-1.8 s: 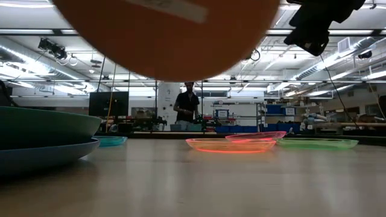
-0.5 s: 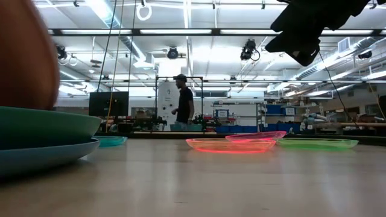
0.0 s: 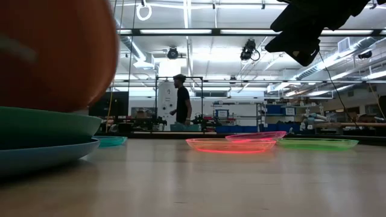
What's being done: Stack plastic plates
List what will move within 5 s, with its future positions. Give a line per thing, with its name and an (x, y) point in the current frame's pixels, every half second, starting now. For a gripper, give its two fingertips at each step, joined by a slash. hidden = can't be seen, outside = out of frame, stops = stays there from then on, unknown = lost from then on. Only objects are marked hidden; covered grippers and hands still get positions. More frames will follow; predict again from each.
opaque orange plate: (43, 48) (71, 6) (40, 37) (15, 73) (15, 99) hidden hidden hidden hidden hidden hidden
robot's left gripper: outside outside outside outside outside outside outside outside (80, 91)/(72, 96) (126, 80)/(123, 88) (91, 91)/(84, 102)
robot's right gripper: (272, 31)/(267, 50) (272, 31)/(267, 50) (272, 31)/(267, 50) (272, 32)/(267, 51) (272, 32)/(267, 51) (272, 32)/(267, 51) (270, 65)/(267, 78) (262, 74)/(258, 87) (262, 78)/(259, 89) (238, 36)/(237, 49) (227, 35)/(226, 46)

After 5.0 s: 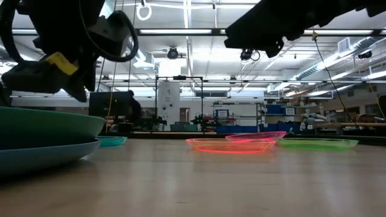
robot's left gripper: (91, 91)/(84, 102) (92, 84)/(92, 88) (70, 103)/(74, 103) (79, 116)/(83, 115) (93, 117)/(96, 116) (102, 110)/(104, 108) (95, 121)/(97, 120) (83, 127)/(88, 124) (77, 131)/(84, 128) (72, 139)/(79, 137) (74, 139)/(78, 138)
robot's right gripper: (227, 35)/(226, 46) (223, 58)/(220, 64) (219, 66)/(215, 70) (219, 70)/(214, 74) (223, 76)/(218, 80) (230, 79)/(225, 84) (232, 77)/(226, 81) (228, 72)/(222, 76) stops

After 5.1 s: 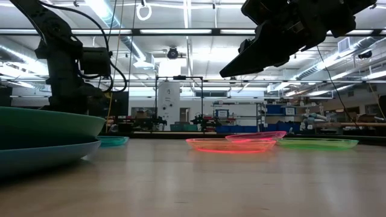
translucent blue plate: (99, 141) (106, 140) (107, 117) (83, 80) (28, 83) hidden hidden hidden hidden hidden hidden
robot's left gripper: (75, 139)/(77, 138) (83, 133)/(83, 133) (97, 106)/(97, 106) (79, 80)/(79, 80) (9, 68)/(9, 67) outside (11, 84)/(12, 74) (56, 90)/(58, 83) (104, 113)/(111, 107) (149, 133)/(159, 127) (176, 132)/(187, 129)
robot's right gripper: (227, 71)/(221, 75) (227, 71)/(221, 75) (231, 80)/(225, 83) (227, 78)/(223, 80) (224, 76)/(219, 78) (224, 74)/(219, 76) (222, 71)/(217, 74) (222, 71)/(217, 74) (223, 76)/(218, 78) (237, 77)/(235, 77) (242, 83)/(240, 83)

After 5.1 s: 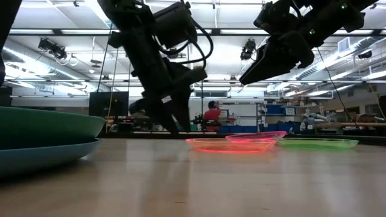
translucent orange plate: (230, 145) (224, 142) (217, 138) (193, 121) (169, 104) (126, 70) (74, 48) (45, 51) (29, 61) (13, 70) hidden
robot's left gripper: (179, 133)/(190, 130) (184, 145)/(194, 142) (185, 145)/(188, 144) (178, 128)/(179, 128) (157, 85)/(157, 85) (139, 71)/(139, 71) (86, 50)/(86, 50) (59, 15)/(59, 15) (30, 14)/(30, 14) outside outside
robot's right gripper: (242, 83)/(240, 82) (242, 82)/(240, 81) (242, 82)/(240, 81) (242, 82)/(240, 82) (242, 82)/(240, 81) (241, 80)/(239, 80) (241, 80)/(239, 80) (241, 79)/(238, 79) (241, 79)/(238, 79) (241, 77)/(237, 78) (240, 76)/(237, 77)

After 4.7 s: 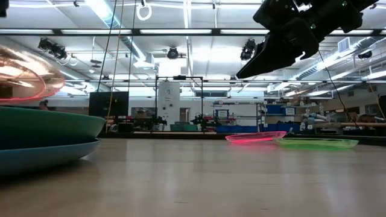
robot's left gripper: outside outside outside (10, 89)/(10, 80) (68, 97)/(71, 89) (110, 91)/(115, 86) (152, 72)/(158, 68) (156, 73)/(163, 70) stops
robot's right gripper: (240, 76)/(237, 77) (240, 76)/(237, 77) (240, 76)/(237, 77) (239, 75)/(236, 76) (238, 78)/(236, 79) (242, 96)/(242, 94) (250, 112)/(253, 111) (268, 122)/(272, 123) (279, 128)/(285, 130) (280, 131)/(285, 133) (278, 134)/(283, 136)

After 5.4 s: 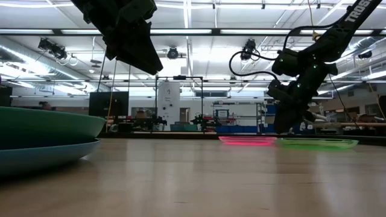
translucent pink plate: (247, 140) (247, 140) (250, 140) (246, 134) (234, 116) (224, 96) (221, 90) (219, 88) (223, 96) (214, 101) (180, 98)
translucent green plate: (316, 143) (316, 143) (319, 143) (325, 144) (332, 144) stops
robot's left gripper: (156, 72)/(162, 69) (156, 72)/(162, 69) (156, 72)/(161, 69) (155, 72)/(161, 68) (167, 72)/(176, 68) (178, 81)/(191, 76) (185, 76)/(197, 70) (186, 76)/(193, 72) (184, 70)/(191, 66) (154, 66)/(157, 64) (126, 60)/(122, 58)
robot's right gripper: (273, 132)/(277, 134) (272, 131)/(277, 133) (268, 142)/(273, 144) (267, 137)/(267, 137) (246, 109)/(246, 109) (239, 89)/(239, 90) (236, 85)/(236, 85) (235, 84)/(235, 84) (237, 88)/(237, 88) (237, 105)/(238, 105) (206, 97)/(206, 97)

